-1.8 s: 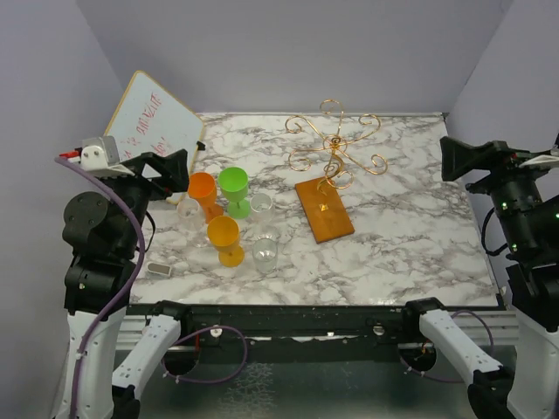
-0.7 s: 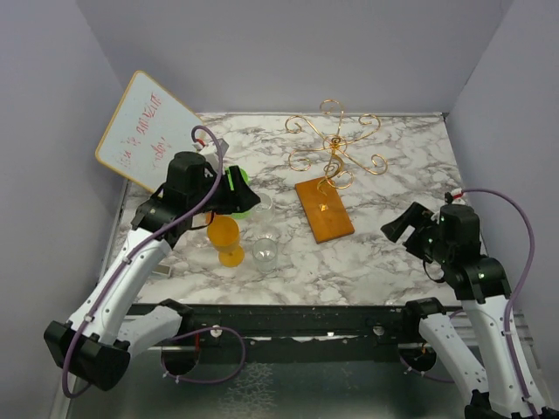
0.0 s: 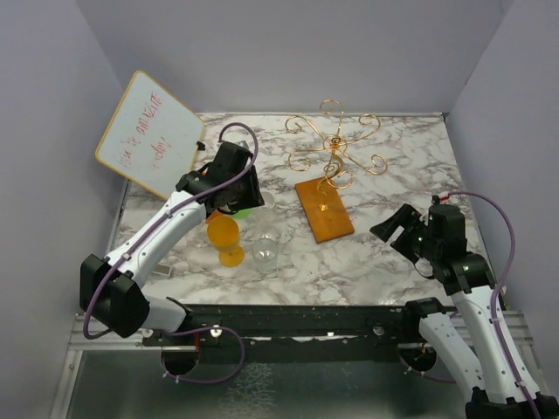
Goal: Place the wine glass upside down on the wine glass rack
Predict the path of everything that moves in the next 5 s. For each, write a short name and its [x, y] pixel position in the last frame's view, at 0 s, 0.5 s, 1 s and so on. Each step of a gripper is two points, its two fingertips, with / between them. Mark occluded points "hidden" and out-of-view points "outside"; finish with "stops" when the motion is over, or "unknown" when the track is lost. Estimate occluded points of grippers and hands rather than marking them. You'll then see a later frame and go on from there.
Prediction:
tall clear wine glass: [266, 216] [274, 217] [295, 222] [329, 232] [339, 225] [343, 222] [346, 222] [350, 218] [360, 214] [381, 197] [387, 200]
robot's left gripper: [253, 205]/[264, 203] [258, 203]/[258, 203] [281, 216]/[281, 216] [309, 236]/[309, 236] [318, 222]/[318, 222] [323, 219]/[323, 219] [326, 219]/[326, 219] [324, 219]/[328, 220] [289, 217]/[314, 221] [274, 196]/[307, 204] [317, 188]/[349, 203]
robot's right gripper: [373, 229]/[391, 243] [379, 227]/[398, 241] [368, 227]/[380, 247] [361, 226]/[361, 255] [363, 216]/[360, 240] [361, 208]/[358, 223] [359, 209]/[358, 214] [357, 208]/[357, 209] [368, 195]/[368, 195] [385, 180]/[386, 180] [395, 184]/[396, 184]

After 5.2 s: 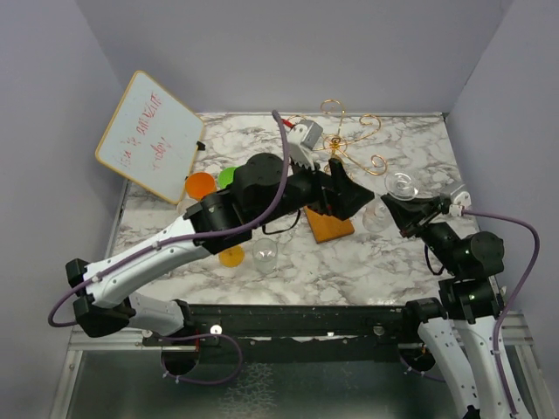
tall clear wine glass: [386, 205] [377, 216] [379, 218] [370, 213] [368, 213] [371, 210] [363, 202] [352, 192] [338, 198] [331, 199] [336, 207]
robot's left gripper: [344, 183]/[373, 193] [372, 196]/[383, 193] [382, 199]/[382, 199] [371, 190]/[371, 190] [369, 192]/[369, 192] [365, 194]/[368, 189] [325, 170]/[339, 163] [289, 145]/[314, 149] [278, 147]/[305, 150] [272, 149]/[301, 151] [269, 147]/[298, 149]
robot's right gripper: [386, 193]/[387, 192] [371, 206]/[372, 205] [368, 216]/[374, 205] [367, 217]/[373, 206] [363, 212]/[367, 203] [366, 208]/[366, 207] [364, 190]/[364, 190] [354, 180]/[354, 180] [336, 183]/[337, 183] [328, 184]/[328, 183] [335, 197]/[335, 197]

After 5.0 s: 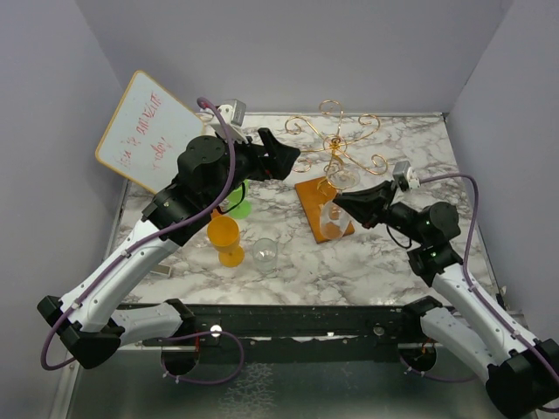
tall clear wine glass: [337, 208] [342, 196] [342, 195] [342, 196] [342, 197] [340, 198] [331, 178] [326, 168] stops
short clear wine glass: [266, 256] [266, 256] [266, 256] [266, 256] [266, 256] [266, 256] [266, 256] [266, 256] [266, 256] [271, 255] [297, 246]
gold wire rack with wooden base: [331, 175] [331, 175] [331, 175] [331, 175] [331, 174] [329, 172] [319, 160] [314, 153] stops
robot's left gripper: [269, 147]/[298, 149] [269, 148]/[298, 151] [267, 151]/[299, 158] [256, 160]/[287, 170] [258, 207]/[281, 223] [263, 238]/[279, 252] [261, 240]/[276, 250] [268, 251]/[279, 257] [275, 257]/[281, 260] [279, 256]/[279, 256] [300, 245]/[300, 245]
robot's right gripper: [335, 197]/[335, 197] [336, 193]/[343, 187] [344, 204]/[355, 195] [370, 209]/[380, 212] [350, 244]/[357, 257] [333, 225]/[338, 238] [326, 209]/[330, 220] [323, 203]/[327, 213] [334, 219]/[338, 229] [342, 216]/[348, 228] [335, 226]/[338, 246]

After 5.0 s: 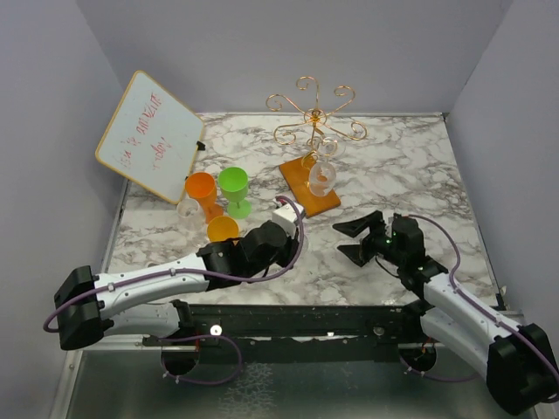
short clear wine glass: [297, 246] [318, 226] [337, 217] [351, 219] [355, 219] [355, 216] [362, 205] [368, 192] [362, 193] [360, 192] [358, 191]
robot's left gripper: [300, 244]/[300, 244] [317, 226]/[317, 226] [335, 218]/[335, 218] [348, 219]/[348, 219] [352, 221]/[352, 221] [352, 219]/[354, 220] [334, 209]/[361, 221] [343, 189]/[363, 196] [350, 192]/[363, 183] [357, 191]/[363, 183] [361, 189]/[361, 189]
robot's right gripper: [335, 226]/[338, 246] [335, 214]/[335, 238] [340, 204]/[337, 232] [344, 202]/[340, 231] [346, 201]/[341, 229] [348, 201]/[343, 223] [354, 198]/[363, 210] [349, 201]/[367, 189] [348, 203]/[366, 184] [345, 200]/[363, 179] [342, 203]/[359, 180]

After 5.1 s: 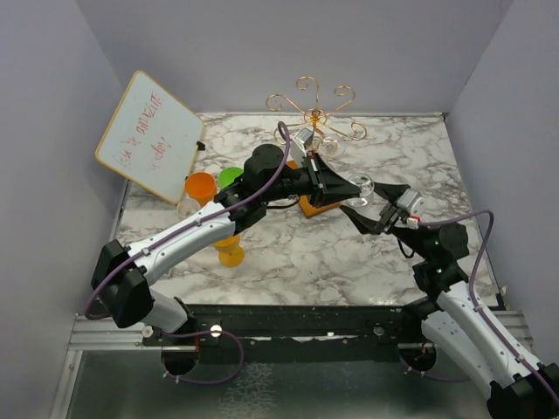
short clear wine glass: [358, 190] [352, 190] [348, 188] [345, 187] [344, 185] [351, 184] [367, 177] [379, 154] [384, 134] [375, 127] [359, 122]
robot's left gripper: [360, 189]/[360, 189] [352, 187]/[352, 187] [349, 187]/[349, 187] [346, 183]/[346, 183] [345, 184]/[345, 184] [340, 188]/[345, 173] [298, 172]/[321, 169] [261, 158]/[293, 160] [250, 147]/[284, 148] [249, 144]/[283, 145] [248, 133]/[282, 135]
robot's right gripper: [342, 204]/[359, 181] [338, 208]/[360, 178] [336, 206]/[356, 178] [334, 203]/[349, 182] [328, 203]/[345, 179] [334, 201]/[349, 181] [347, 192]/[366, 176] [367, 158]/[390, 158] [364, 146]/[386, 150] [361, 143]/[378, 134] [345, 142]/[354, 129]

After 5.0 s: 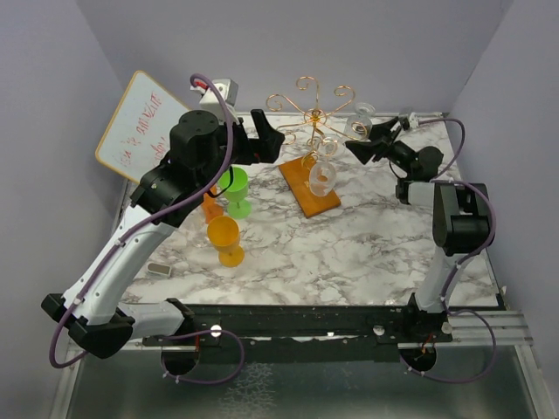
short clear wine glass: [360, 122] [351, 125] [346, 128] [354, 125] [349, 130] [345, 139] [350, 141] [354, 141] [355, 137] stops
robot's right gripper: [346, 141]/[355, 128] [337, 145]/[344, 132] [333, 148]/[340, 135] [340, 141]/[351, 128] [333, 150]/[342, 134] [332, 160]/[339, 143] [336, 163]/[345, 146] [340, 157]/[352, 143] [343, 152]/[357, 139] stops

